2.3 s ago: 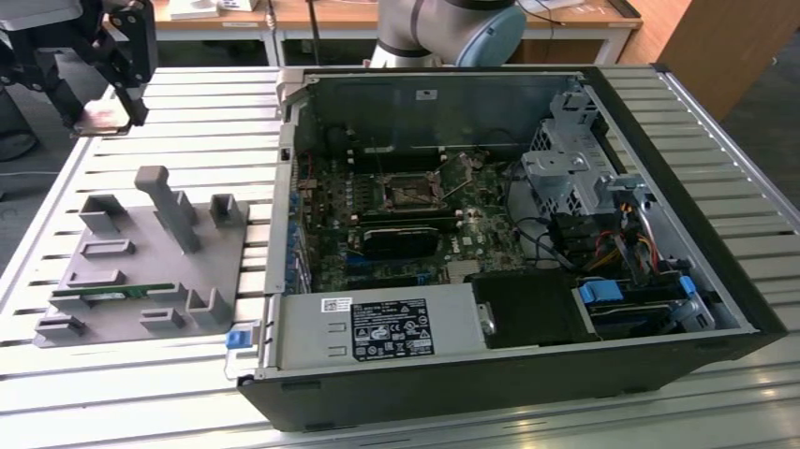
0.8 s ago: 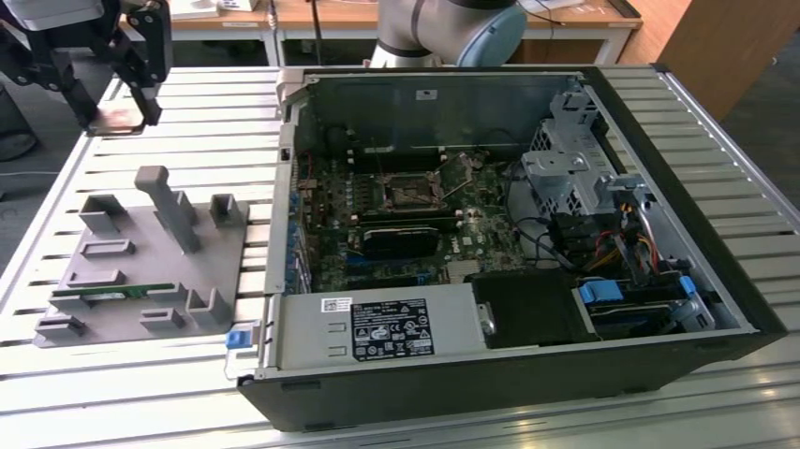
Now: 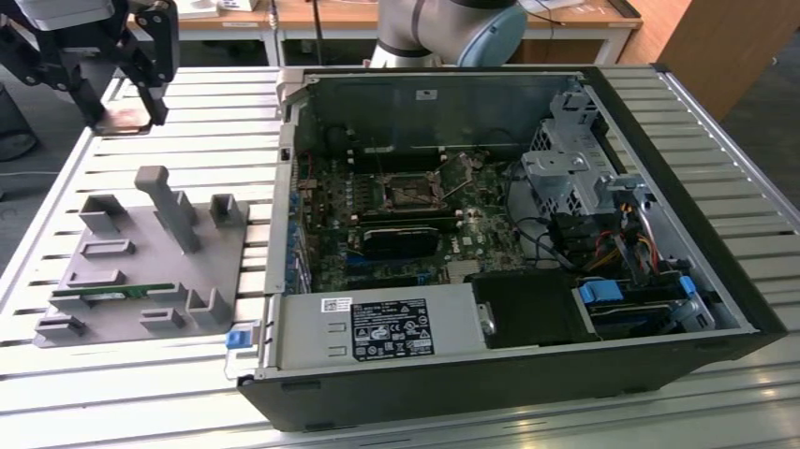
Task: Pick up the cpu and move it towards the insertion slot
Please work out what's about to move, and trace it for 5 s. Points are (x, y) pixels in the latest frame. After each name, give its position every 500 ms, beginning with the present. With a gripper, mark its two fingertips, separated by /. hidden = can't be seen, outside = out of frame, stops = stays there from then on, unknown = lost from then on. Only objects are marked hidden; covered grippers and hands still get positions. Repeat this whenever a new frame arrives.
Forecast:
square silver CPU: (124, 117) (129, 117) (134, 117) (139, 117) (149, 116) (158, 114) (167, 113) (179, 110) (191, 107) (204, 104) (216, 100)
gripper: (162, 118)/(109, 120) (166, 118)/(113, 120) (171, 118)/(118, 120) (178, 118)/(126, 120) (187, 118)/(135, 120) (196, 117)/(145, 119) (203, 114)/(152, 116) (215, 111)/(164, 113) (228, 109)/(178, 110) (239, 106)/(190, 108) (250, 103)/(202, 105)

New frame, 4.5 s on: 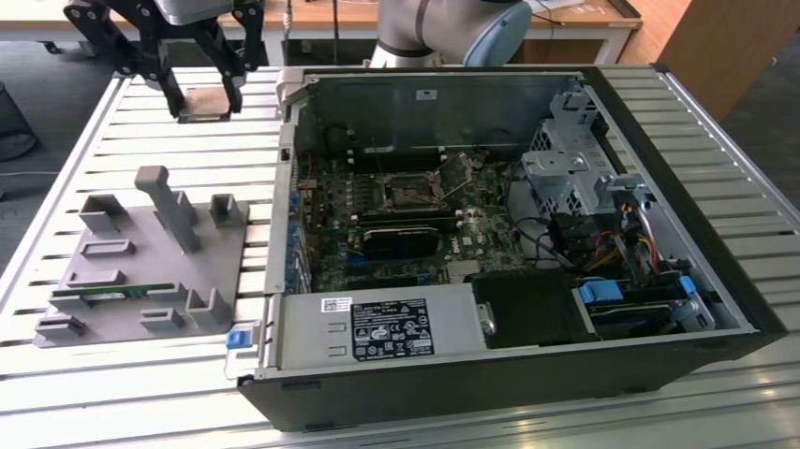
square silver CPU: (204, 104) (216, 100) (228, 98) (240, 96) (251, 93) (262, 91) (273, 89) (283, 86) (293, 84) (304, 82) (313, 80)
gripper: (239, 106)/(190, 108) (250, 103)/(202, 105) (262, 100)/(214, 102) (273, 98)/(225, 99) (283, 95)/(236, 97) (293, 92)/(246, 94) (302, 90)/(256, 92) (312, 88)/(267, 90) (323, 86)/(278, 88) (332, 85)/(288, 86) (340, 83)/(296, 84)

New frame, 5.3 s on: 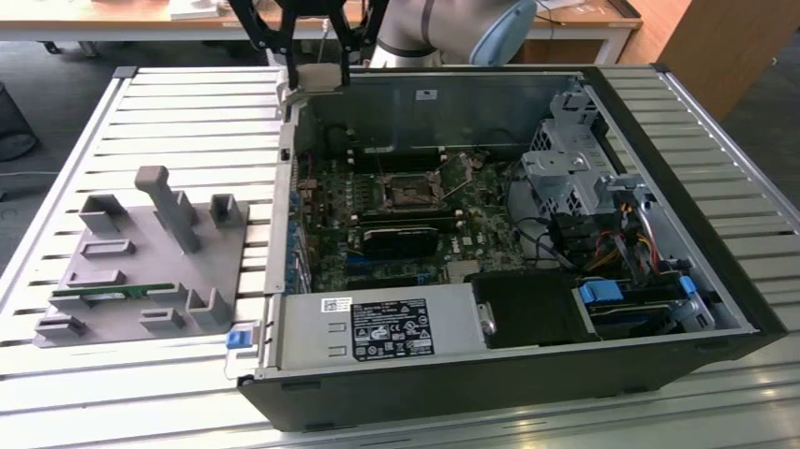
square silver CPU: (319, 79) (327, 75) (338, 73) (349, 70) (358, 68) (364, 67) (369, 67) (375, 67) (382, 67) (389, 67) (397, 67)
gripper: (345, 81)/(301, 82) (354, 78)/(310, 79) (364, 75)/(322, 76) (375, 72)/(333, 74) (384, 71)/(342, 72) (388, 71)/(347, 71) (392, 71)/(351, 71) (398, 70)/(358, 70) (405, 70)/(365, 70) (413, 71)/(373, 70) (421, 71)/(381, 70)

